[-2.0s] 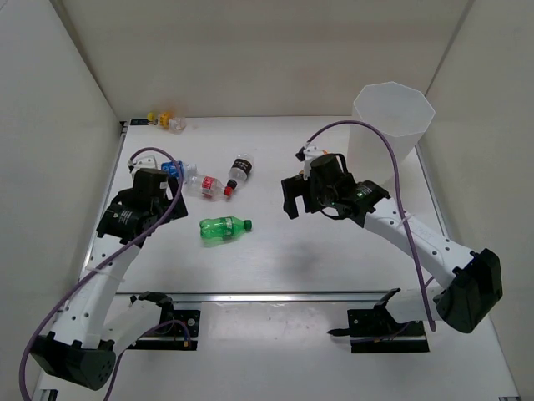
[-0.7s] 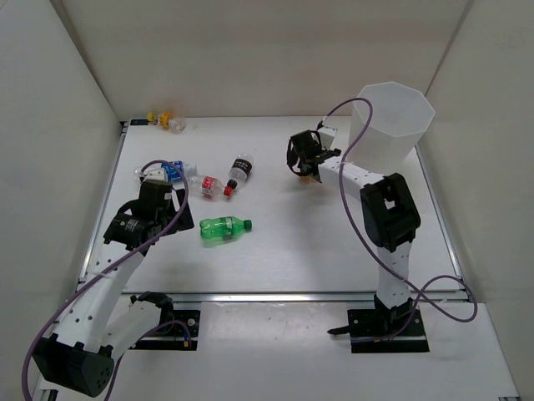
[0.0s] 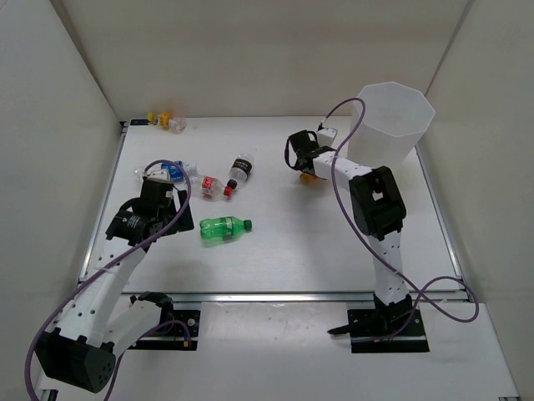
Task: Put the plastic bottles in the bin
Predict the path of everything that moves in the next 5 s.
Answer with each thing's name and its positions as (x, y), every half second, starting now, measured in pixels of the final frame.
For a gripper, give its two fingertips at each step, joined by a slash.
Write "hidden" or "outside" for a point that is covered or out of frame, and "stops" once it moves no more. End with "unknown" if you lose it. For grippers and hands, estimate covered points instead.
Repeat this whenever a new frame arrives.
orange bottle: (312, 166) (307, 125) (382, 108) hidden hidden hidden hidden hidden hidden hidden hidden
blue-label clear bottle: (166, 171) (166, 171) (166, 171) (166, 171) (166, 171) (166, 171) (167, 173) (190, 152) (229, 167) (254, 188) (267, 190)
red-label clear bottle: (209, 186) (209, 186) (209, 186) (209, 186) (209, 186) (209, 186) (208, 199) (209, 204) stops
robot's left gripper: (157, 227)/(187, 221) (160, 219)/(188, 209) (167, 215)/(192, 200) (155, 197)/(170, 173) (143, 185)/(149, 161) (149, 180)/(153, 156) (157, 184)/(160, 167) (163, 150)/(170, 133) (242, 171)/(255, 163) (256, 179)/(266, 174) (260, 187)/(271, 184)
robot's right gripper: (309, 166)/(324, 171) (297, 117)/(317, 118) (388, 93)/(410, 97) (374, 91)/(407, 95) (372, 88)/(410, 85) (384, 103)/(422, 104) (386, 108)/(424, 110) (310, 146)/(339, 127) (272, 193)/(281, 178) (257, 198)/(263, 187) (256, 203)/(258, 197)

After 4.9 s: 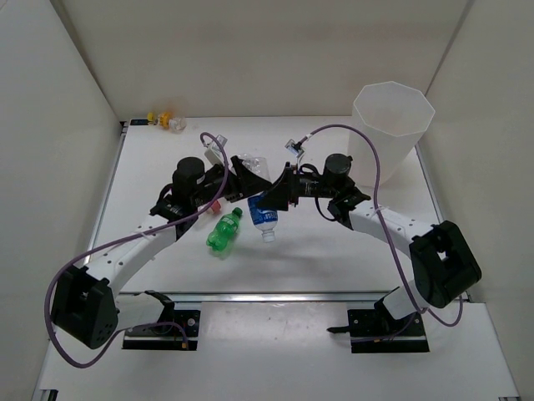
blue-label clear bottle: (260, 197) (304, 153) (355, 111) (385, 90) hidden hidden hidden hidden hidden hidden hidden
yellow-cap clear bottle: (167, 121) (167, 121) hidden hidden (167, 121) (167, 121) (167, 121) (167, 108) (224, 139) (266, 189) (269, 209)
robot's left gripper: (261, 187)/(271, 184) (234, 168)/(254, 163) (177, 156)/(202, 142) (168, 132)/(186, 114) (163, 139)/(172, 119) (165, 134)/(169, 113) (168, 126)/(169, 114) (165, 120)/(168, 106) (209, 122)/(219, 112) (264, 217)/(277, 221) (264, 208)/(275, 212)
robot's right gripper: (255, 203)/(257, 198) (277, 188)/(281, 184) (357, 85)/(377, 83) (385, 97)/(410, 99) (385, 93)/(416, 93) (396, 90)/(431, 91) (401, 104)/(436, 106) (397, 109)/(433, 111) (337, 114)/(367, 108) (294, 167)/(311, 167) (285, 186)/(299, 194)

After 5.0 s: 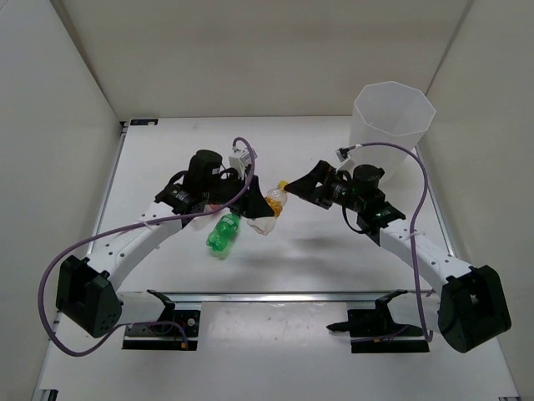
yellow-cap clear bottle: (269, 209) (273, 211) (286, 192) (352, 122) (393, 112) (389, 144) hidden hidden (389, 144) stops
red-label clear bottle: (209, 205) (209, 205) (209, 205) (209, 205) (209, 205) (209, 204) (202, 200) (228, 182) (256, 189) (263, 200) (266, 198)
robot's left gripper: (264, 208)/(275, 213) (268, 209)/(278, 214) (260, 203)/(275, 209) (214, 191)/(238, 189) (194, 199)/(219, 195) (191, 205)/(216, 204) (194, 213)/(212, 213) (206, 173)/(225, 176) (260, 203)/(271, 212) (266, 208)/(275, 216) (266, 206)/(277, 212)
robot's right gripper: (285, 186)/(299, 194) (280, 186)/(285, 190) (286, 181)/(290, 183) (361, 74)/(370, 75) (392, 85)/(417, 88) (375, 92)/(408, 91) (357, 126)/(385, 126) (321, 145)/(345, 140) (279, 176)/(289, 169) (267, 174)/(273, 170) (272, 172)/(275, 171)

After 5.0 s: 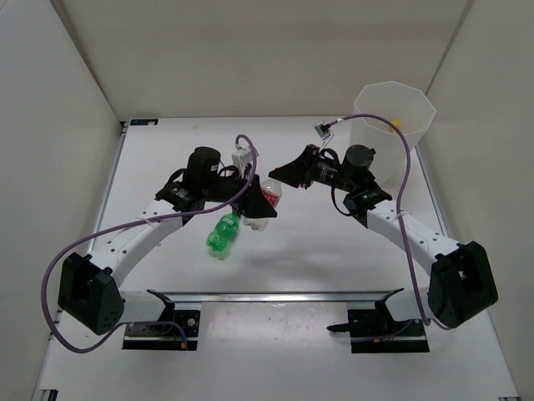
red-label clear bottle: (265, 200) (330, 126) (396, 101) (382, 133) (377, 142) (375, 142) (374, 143) (374, 143) (374, 143) hidden hidden
green bottle: (224, 230) (224, 230) (224, 230) (224, 229) (223, 223) (237, 211) (257, 208) (264, 207) (326, 127) (385, 111) (401, 126)
robot's left gripper: (267, 207)/(277, 213) (239, 187)/(259, 192) (216, 222)/(240, 221) (211, 226)/(235, 229) (212, 232)/(231, 233) (223, 208)/(240, 210) (253, 213)/(267, 220) (258, 214)/(272, 219) (226, 185)/(250, 187) (215, 170)/(239, 169) (223, 170)/(246, 170)
robot's right gripper: (270, 172)/(273, 171) (331, 112)/(338, 111) (415, 70)/(424, 72) (397, 81)/(426, 86) (376, 96)/(411, 95) (317, 156)/(342, 152) (271, 185)/(285, 179) (268, 182)/(273, 182) (325, 100)/(334, 100) (404, 81)/(418, 83) (394, 85)/(430, 88)

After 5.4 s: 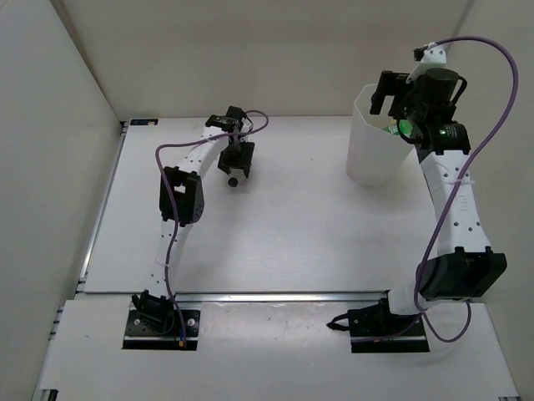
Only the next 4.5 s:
black-label clear bottle: (238, 169) (245, 187) (258, 201) (262, 206) (263, 205) (298, 160) (360, 109) (385, 108) (376, 118) (375, 119)
robot's left gripper: (231, 175)/(247, 177) (230, 187)/(247, 190) (256, 209)/(267, 216) (260, 209)/(271, 216) (258, 211)/(270, 217) (250, 200)/(268, 207) (181, 187)/(209, 181) (177, 186)/(204, 178) (165, 190)/(194, 182) (155, 209)/(185, 200)
robot's right gripper: (373, 97)/(408, 98) (317, 142)/(344, 140) (275, 185)/(287, 180) (268, 185)/(280, 181) (259, 188)/(264, 187) (283, 168)/(292, 169) (383, 56)/(400, 57) (389, 86)/(422, 93) (369, 160)/(405, 167) (378, 213)/(412, 225)

